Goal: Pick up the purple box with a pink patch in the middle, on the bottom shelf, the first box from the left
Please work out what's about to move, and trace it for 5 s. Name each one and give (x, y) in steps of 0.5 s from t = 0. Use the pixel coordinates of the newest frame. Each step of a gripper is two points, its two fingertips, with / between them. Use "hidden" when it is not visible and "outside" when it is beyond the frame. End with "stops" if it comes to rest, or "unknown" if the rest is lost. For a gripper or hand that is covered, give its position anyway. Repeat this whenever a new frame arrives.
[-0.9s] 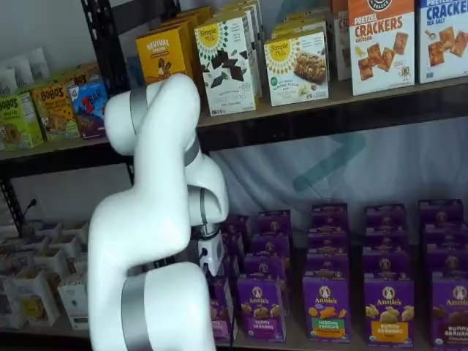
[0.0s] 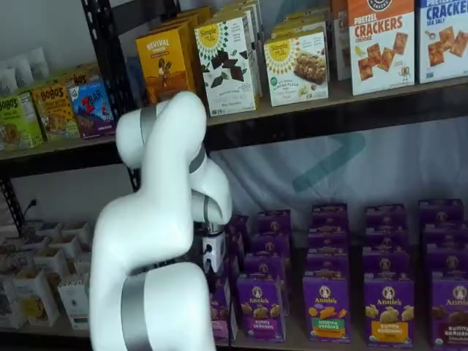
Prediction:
gripper: (211, 290)/(219, 271) (211, 297)/(219, 277) (211, 305)/(219, 284) (211, 307)/(219, 286) (213, 305)/(219, 290) (214, 305)/(220, 290) (214, 303)/(218, 290) (216, 301)/(219, 292) stops

